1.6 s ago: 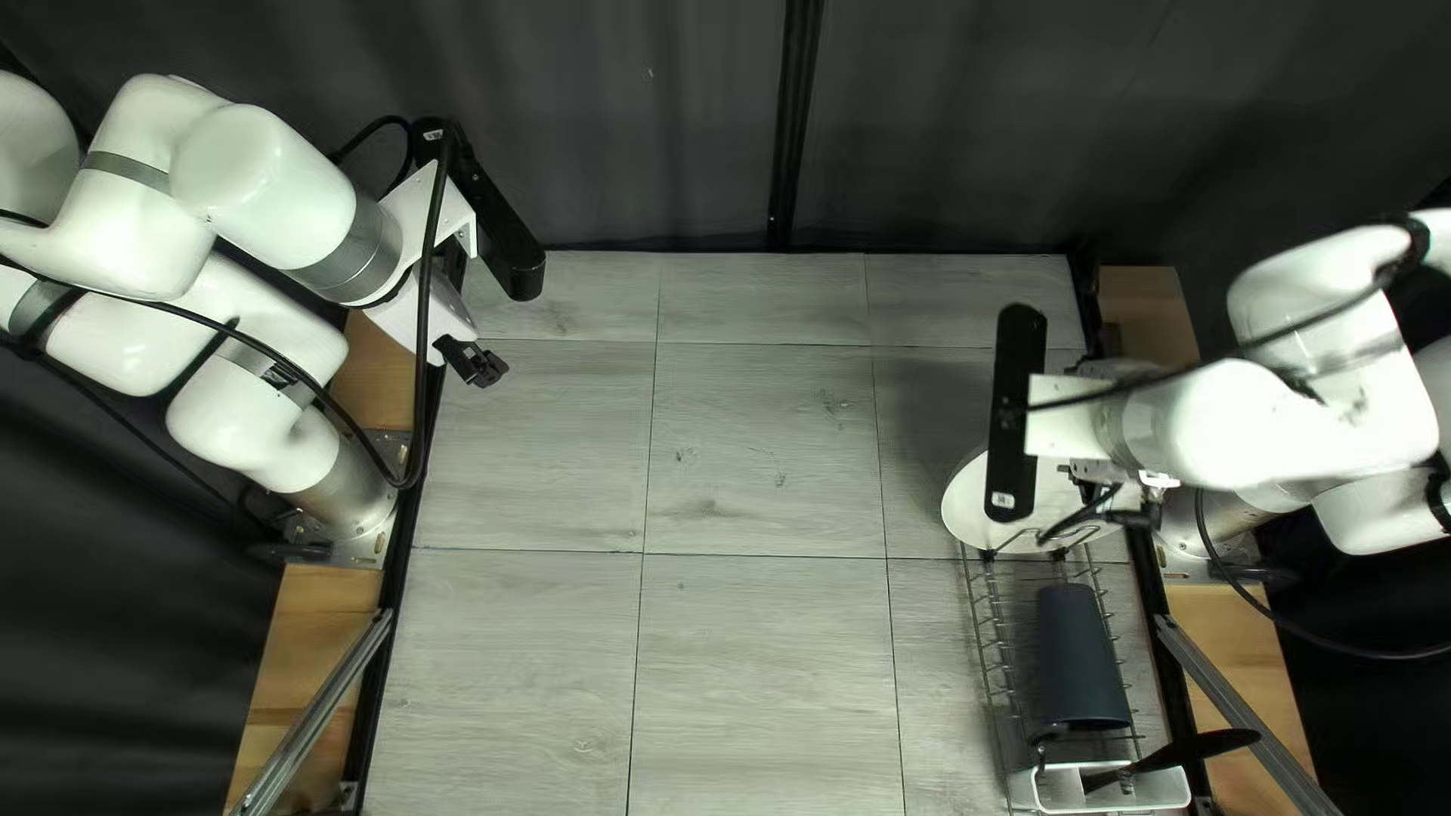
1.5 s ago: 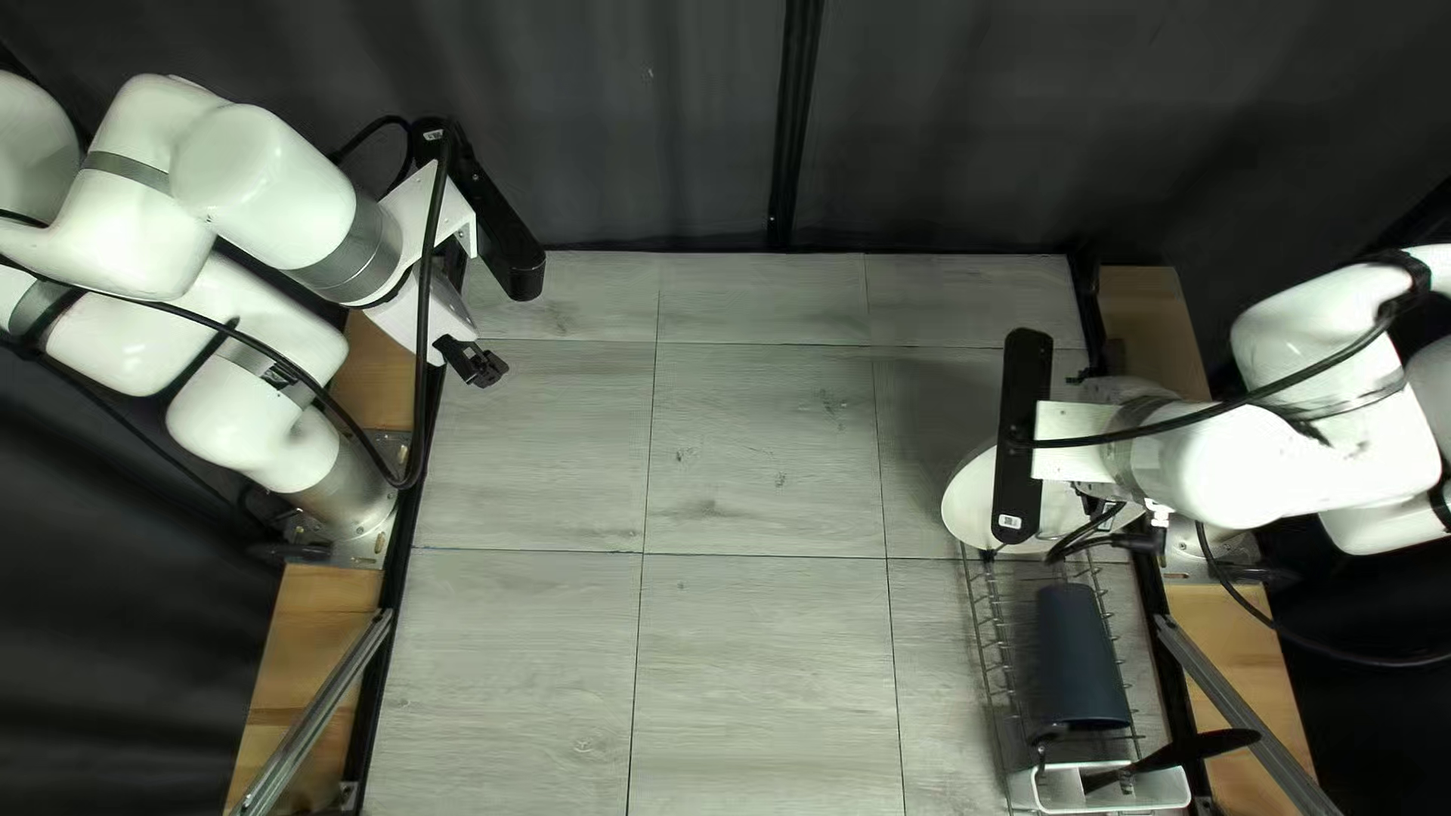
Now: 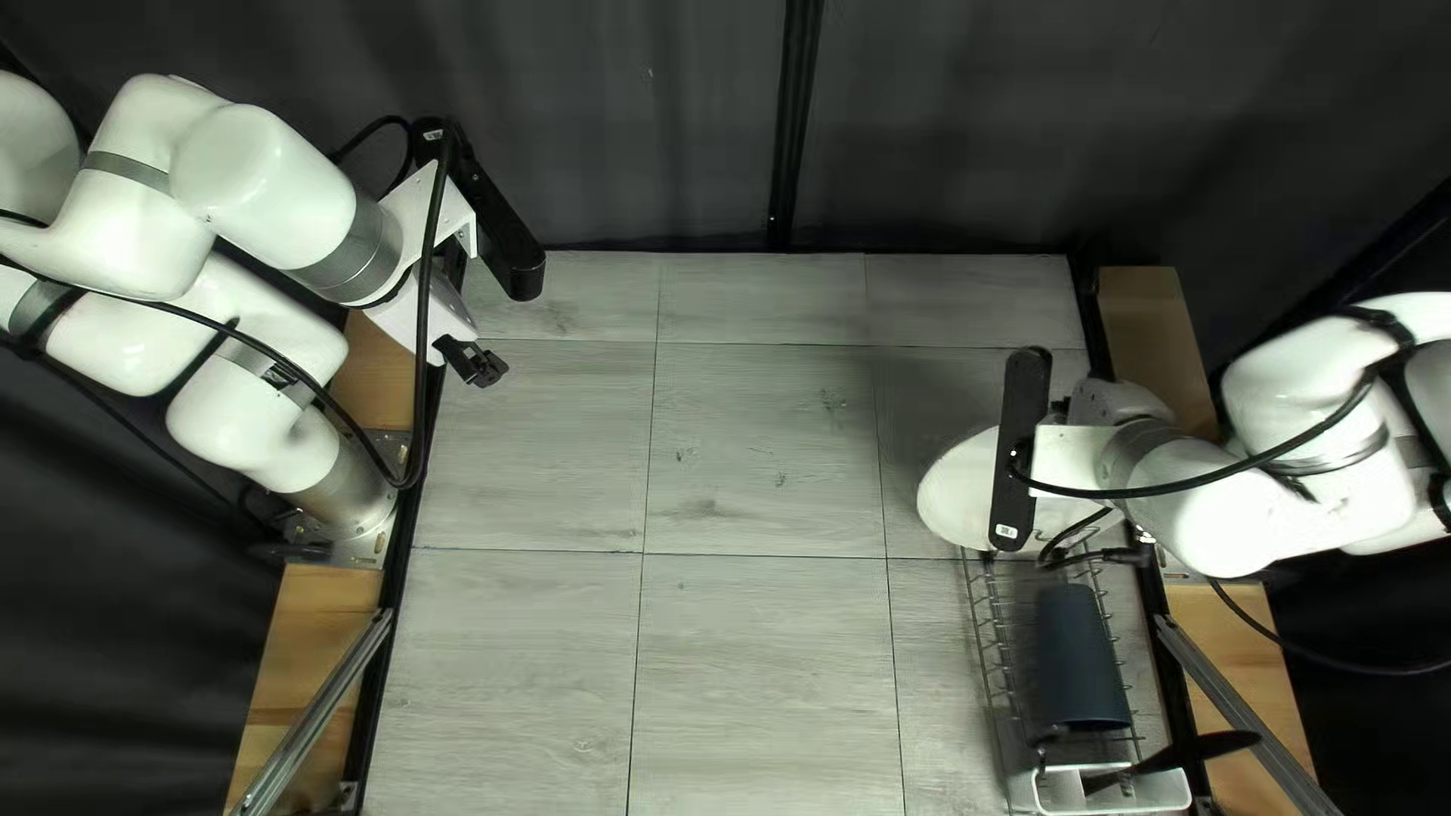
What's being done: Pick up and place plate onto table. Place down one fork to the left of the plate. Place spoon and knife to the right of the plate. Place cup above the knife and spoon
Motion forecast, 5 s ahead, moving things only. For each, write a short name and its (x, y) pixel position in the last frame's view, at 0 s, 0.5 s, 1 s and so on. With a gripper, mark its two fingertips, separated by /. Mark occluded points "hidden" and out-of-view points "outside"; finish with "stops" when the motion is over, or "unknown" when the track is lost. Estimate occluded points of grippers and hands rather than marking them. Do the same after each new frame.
white plate: (1020, 485) (979, 458) (929, 449) (850, 498) (792, 530) (754, 542) (717, 554) stops
right gripper: (1059, 449)/(1056, 424) (1021, 432)/(1019, 407) (973, 423)/(971, 399) (889, 437)/(890, 417) (827, 449)/(829, 432) (788, 460)/(790, 443) (749, 471)/(751, 455) (806, 499)/(805, 468) (872, 529)/(868, 480) (938, 573)/(931, 508) (1009, 719)/(1002, 645)

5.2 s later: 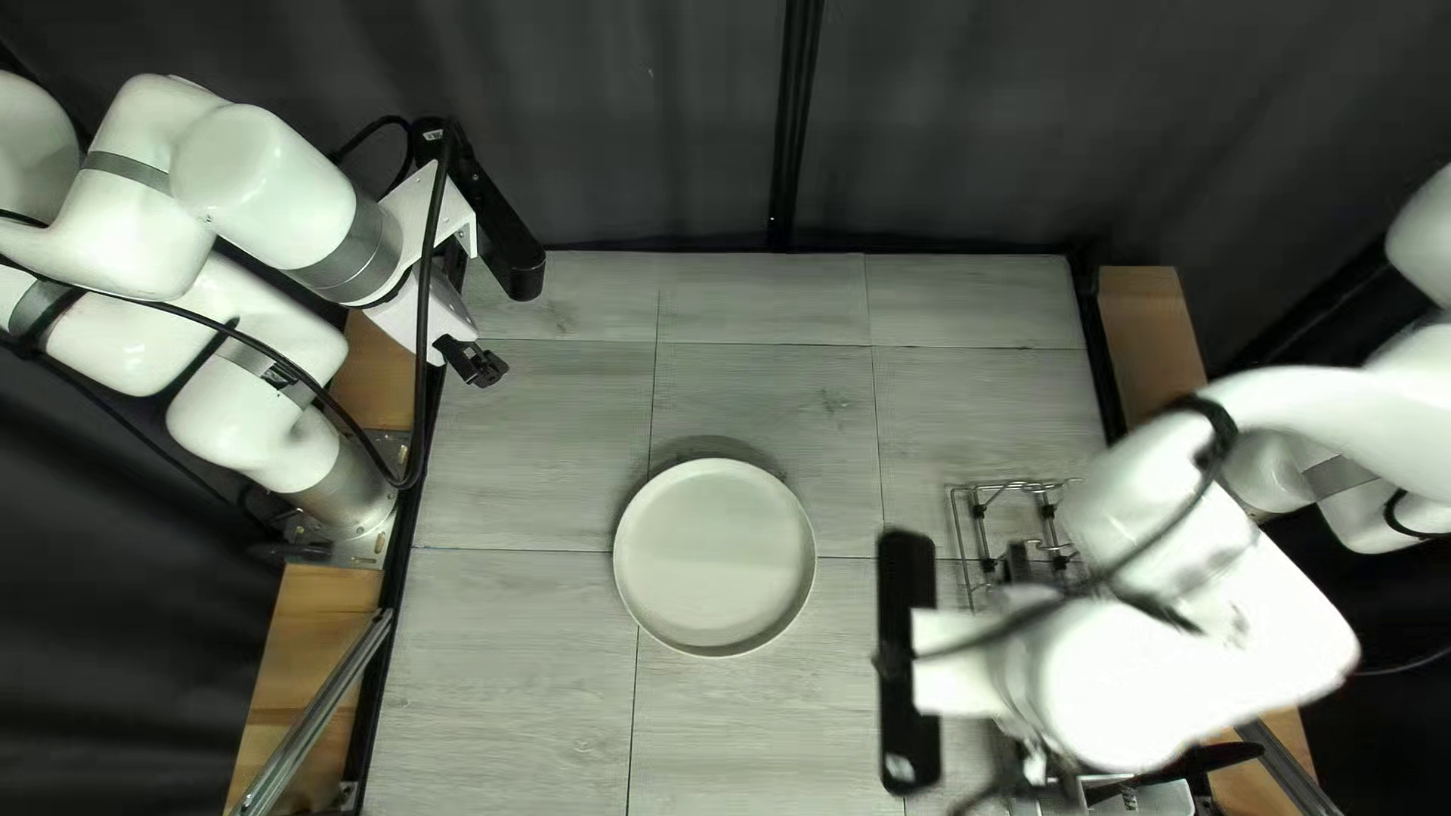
black spoon: hidden hidden hidden hidden hidden hidden (891, 577) (873, 562) (856, 540) stops
right gripper: (1032, 766)/(1025, 689) (1043, 765)/(1038, 709) (1057, 756)/(1053, 718) (1075, 737)/(1072, 710) (1093, 719)/(1091, 703) (983, 616)/(984, 601) (894, 537)/(896, 523) (868, 522)/(869, 510) (851, 499)/(851, 488) (857, 486)/(852, 476) (866, 474)/(855, 467)

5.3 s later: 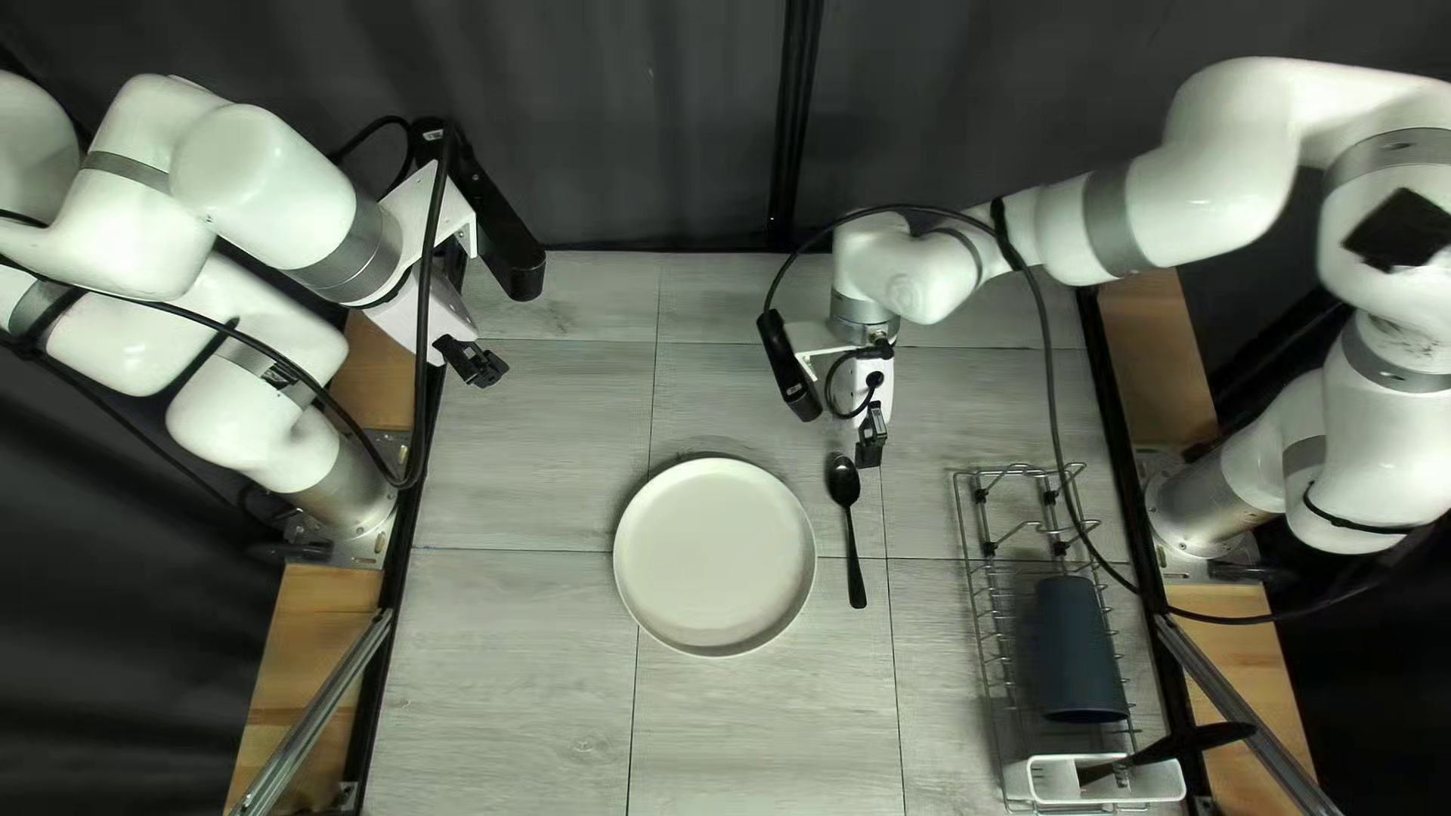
black knife: (1168, 750) (1168, 750) (1168, 750) (1168, 750) (1168, 750) (1168, 750) hidden hidden hidden (954, 499) (982, 493)
silver fork: (1122, 773) (1122, 773) (1122, 773) (1122, 773) (1122, 773) hidden hidden hidden (1111, 723) stops
dark blue cup: (1077, 651) (1077, 651) (1077, 651) (1077, 651) (1077, 651) (1077, 651) (1076, 647) (1072, 628) (1070, 610) stops
wire dish rack with white cutlery holder: (1056, 639) (1056, 639) (1056, 639) (1056, 639) (1056, 639) (1056, 639) (1056, 636) (1052, 614) (1050, 596) stops
right gripper: (868, 465)/(862, 456) (923, 500)/(919, 474) (1050, 585)/(1041, 544) (1175, 707)/(1158, 655) (1227, 776)/(1204, 714) (1221, 793)/(1202, 736) (1200, 757)/(1195, 739) (1206, 724)/(1201, 706) (1215, 648)/(1211, 630) (1084, 544)/(1083, 528) (1052, 494)/(1052, 479)

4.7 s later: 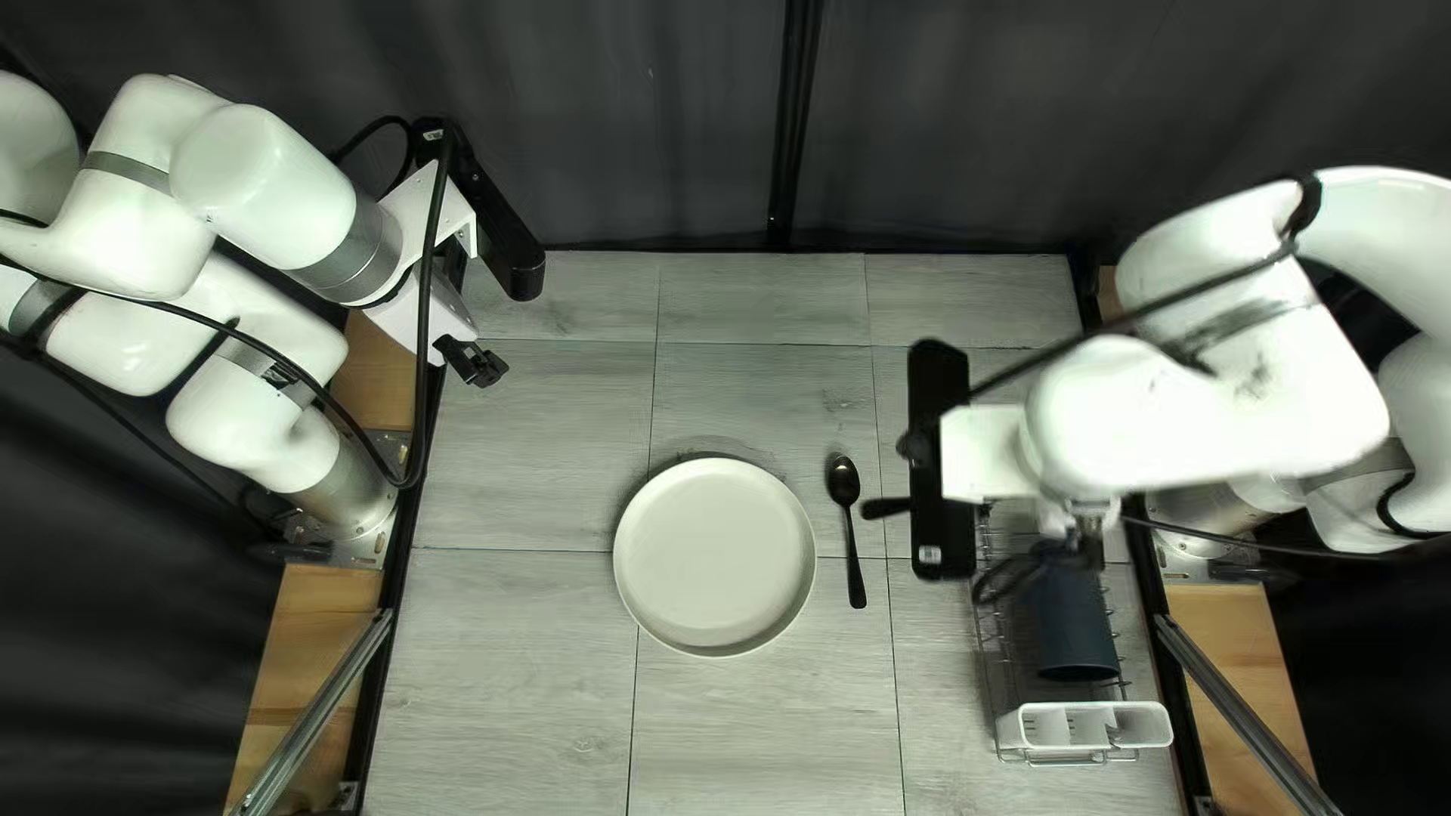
black knife: (954, 499) (1003, 489) (1022, 527) (969, 549) (922, 517) (917, 481) (940, 484) (964, 493) (956, 507) (939, 518) (920, 520)
right gripper: (1027, 499)/(1027, 483) (1071, 491)/(1071, 477) (1099, 532)/(1100, 518) (1059, 556)/(1060, 541) (1009, 507)/(1006, 493) (992, 442)/(984, 430) (994, 427)/(981, 417) (997, 424)/(983, 417) (972, 435)/(959, 431) (945, 445)/(931, 443) (923, 448)/(910, 446)

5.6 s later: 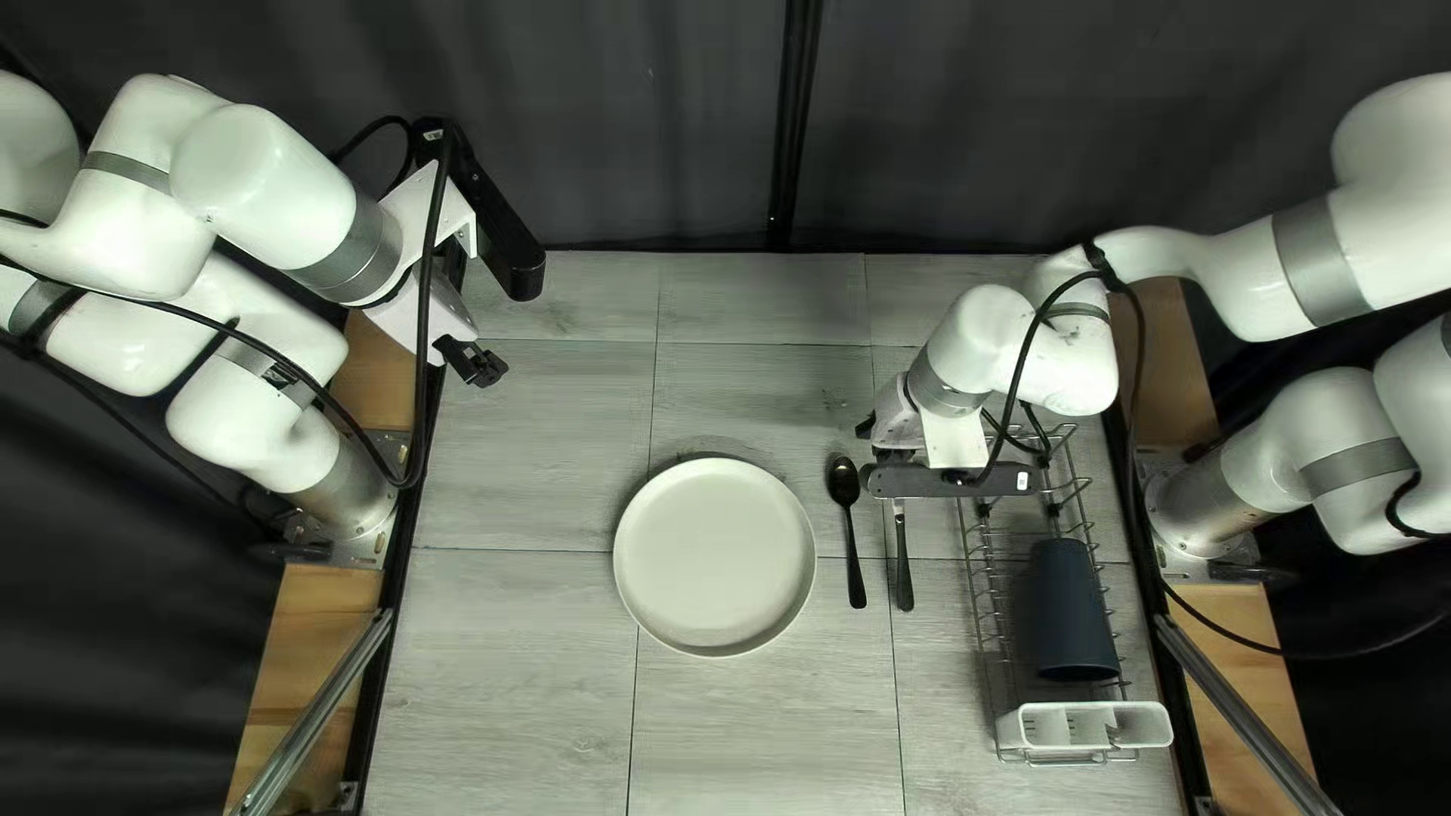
right gripper: (898, 451)/(884, 449) (893, 450)/(880, 447) (910, 442)/(856, 435) (941, 412)/(846, 397) (948, 403)/(846, 382) (1014, 455)/(917, 420) (1104, 547)/(1016, 493) (1113, 626)/(1026, 572) (1122, 706)/(1037, 651) (1129, 742)/(1058, 695) (1134, 725)/(1091, 695)

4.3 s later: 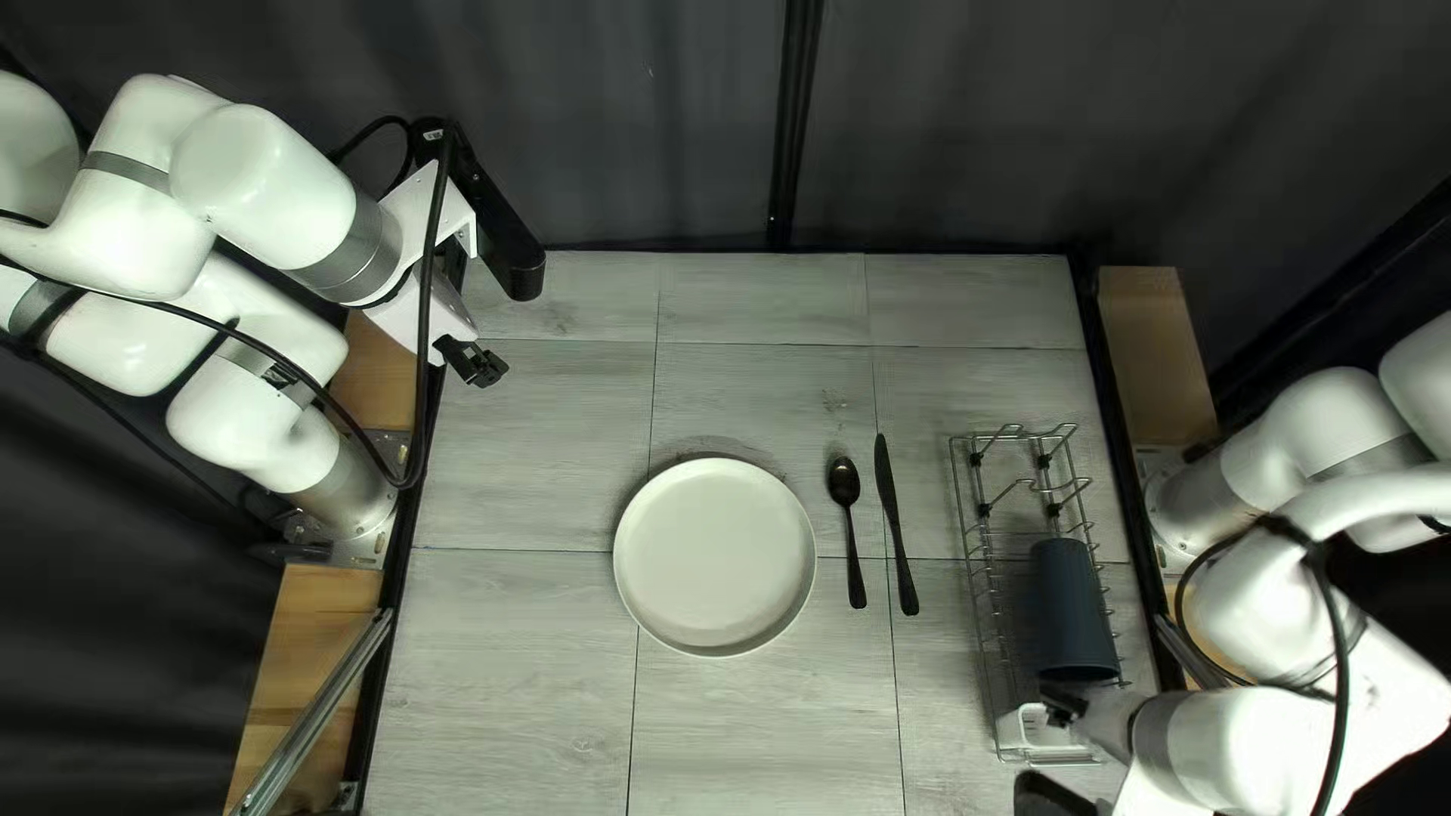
silver fork: hidden hidden hidden (1118, 719) hidden hidden (859, 487) (767, 498) (737, 513) (730, 531) (724, 548)
right gripper: (1127, 750)/(1043, 696) (1132, 733)/(1077, 695) (1137, 715)/(1110, 694) (1094, 653)/(1081, 642) (1002, 560)/(989, 549) (926, 495)/(914, 485) (856, 435)/(845, 426) (787, 444)/(777, 435) (760, 462)/(751, 453) (750, 481)/(741, 472) (753, 478)/(742, 468)

